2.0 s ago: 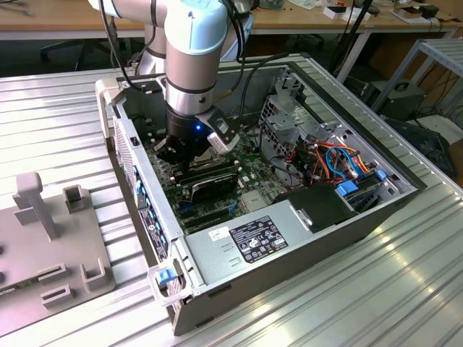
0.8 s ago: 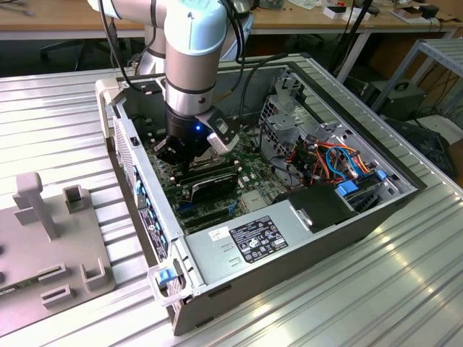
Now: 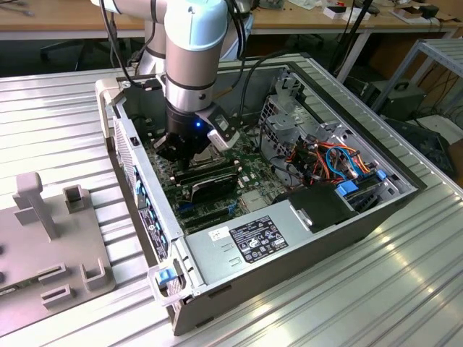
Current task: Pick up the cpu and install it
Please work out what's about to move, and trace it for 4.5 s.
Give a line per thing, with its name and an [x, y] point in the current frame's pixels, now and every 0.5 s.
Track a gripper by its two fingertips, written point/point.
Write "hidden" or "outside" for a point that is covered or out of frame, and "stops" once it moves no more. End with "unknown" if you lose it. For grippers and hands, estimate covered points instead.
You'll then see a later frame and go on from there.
gripper: [185, 166]/[184, 166] [185, 164]/[184, 165] [185, 163]/[185, 163] [185, 163]/[185, 163] [186, 163]/[186, 163] [191, 162]/[191, 162] [199, 160]/[198, 160] [204, 158]/[204, 158] [207, 158]/[207, 158] [207, 154]/[207, 154]

